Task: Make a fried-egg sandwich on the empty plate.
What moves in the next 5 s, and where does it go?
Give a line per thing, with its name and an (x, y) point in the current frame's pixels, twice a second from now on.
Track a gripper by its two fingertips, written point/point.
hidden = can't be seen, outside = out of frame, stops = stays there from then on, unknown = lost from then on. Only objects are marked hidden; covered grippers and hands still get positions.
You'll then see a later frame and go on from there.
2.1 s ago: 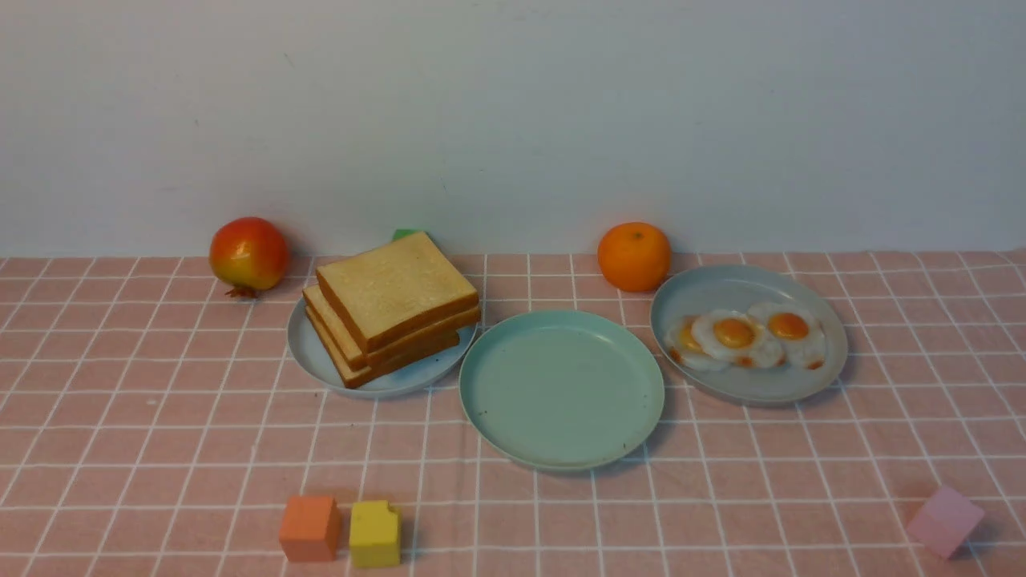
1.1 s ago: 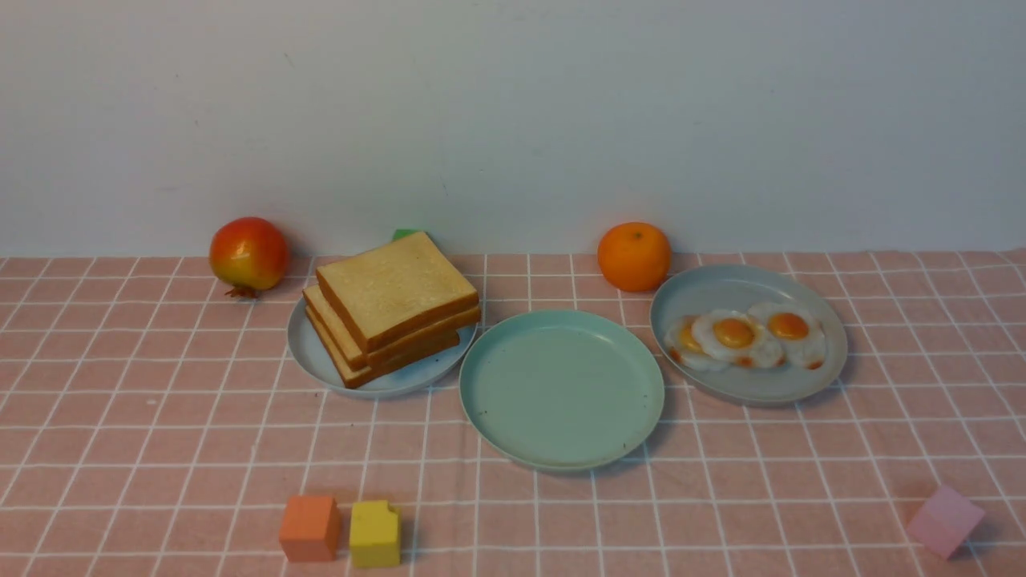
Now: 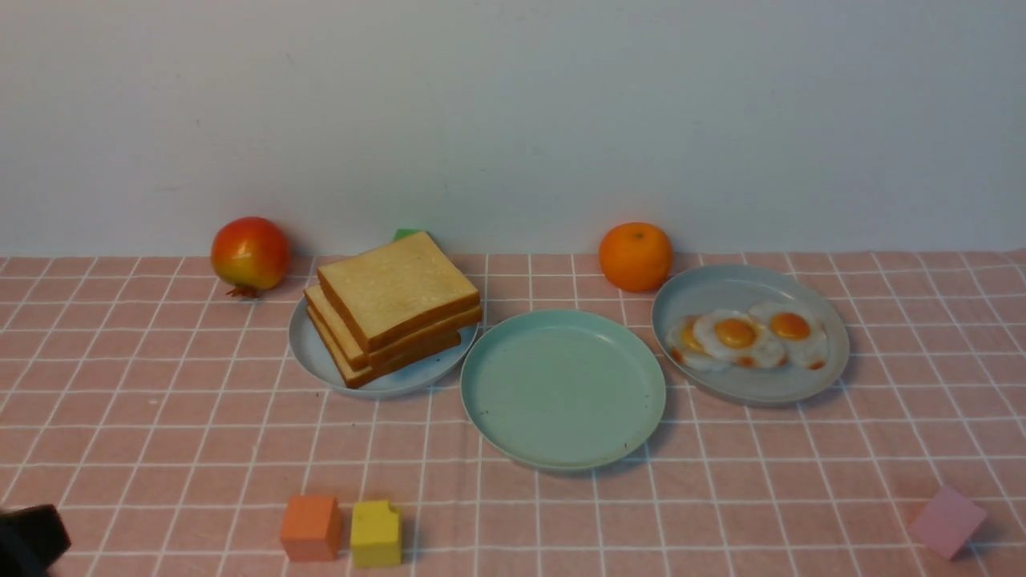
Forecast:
toast slice: (396, 292) (396, 292) (396, 292) (396, 292) (396, 292) (396, 292) (394, 290) (433, 312) (512, 353) (560, 382) (562, 392)
robot's left gripper: (47, 528)/(49, 527) (265, 516)/(267, 516) (388, 398)/(390, 398) (410, 291)/(429, 302) (399, 286)/(425, 306) (416, 282)/(441, 304) (414, 296)/(435, 320) (421, 280)/(426, 286) (597, 373)/(600, 379) (585, 385)/(594, 406) (581, 300)/(625, 342)

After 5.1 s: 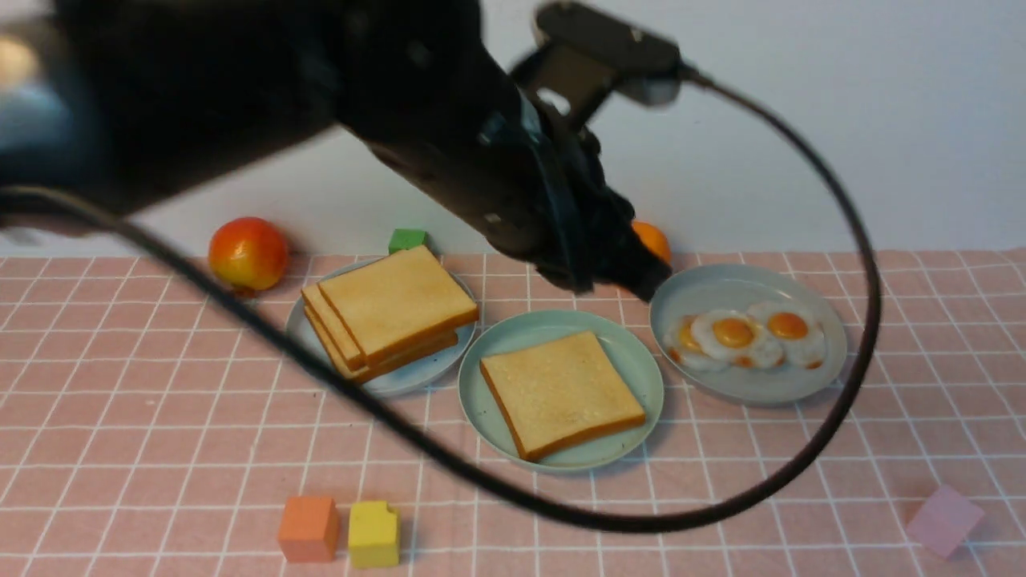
fried egg: (736, 337) (736, 337) (736, 337) (735, 336) (734, 333) (741, 325) (757, 304) hidden hidden hidden (548, 385)
robot's left gripper: (587, 251)/(617, 271) outside outside outside outside outside outside outside outside outside outside
robot's right gripper: outside (841, 418)/(860, 403) (760, 380)/(789, 334) (757, 383)/(782, 338) (760, 375)/(779, 327) (762, 367)/(774, 334) (777, 345)/(782, 333) (721, 330)/(731, 318) (590, 405)/(601, 393) (572, 393)/(582, 381) (548, 415)/(593, 357)

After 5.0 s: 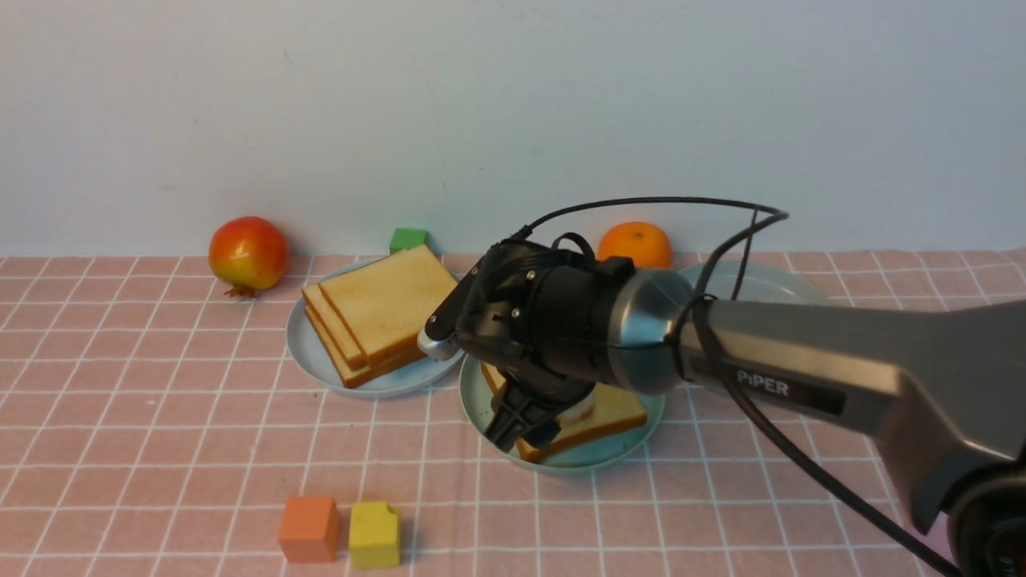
toast slice: (398, 306) (398, 306) (398, 306) (397, 305) (395, 300) (393, 296) (410, 296) (503, 316) (544, 337) (549, 358) (555, 380)
robot's left gripper: outside outside (388, 358)/(389, 359) (404, 302)/(423, 314) (410, 314)/(440, 344) (418, 309)/(429, 322) (420, 277)/(422, 278) (463, 282)/(464, 283) (590, 384)/(591, 385) (582, 400)/(584, 404) (576, 382)/(595, 422)
robot's right gripper: (548, 415)/(593, 357) (591, 335)/(623, 303) (991, 411)/(992, 410) outside outside (1024, 437)/outside outside outside outside outside outside

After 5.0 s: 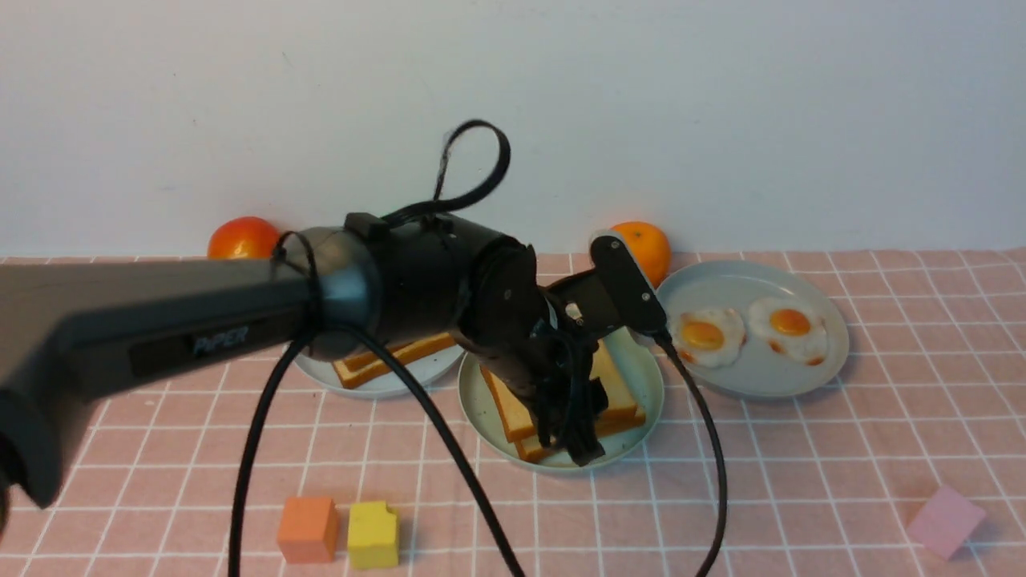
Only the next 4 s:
robot's left gripper: (576, 382)/(595, 422) (530, 235)/(532, 236) (221, 500)/(222, 502) (232, 567)/(233, 569) outside outside outside (207, 536)/(208, 538) outside

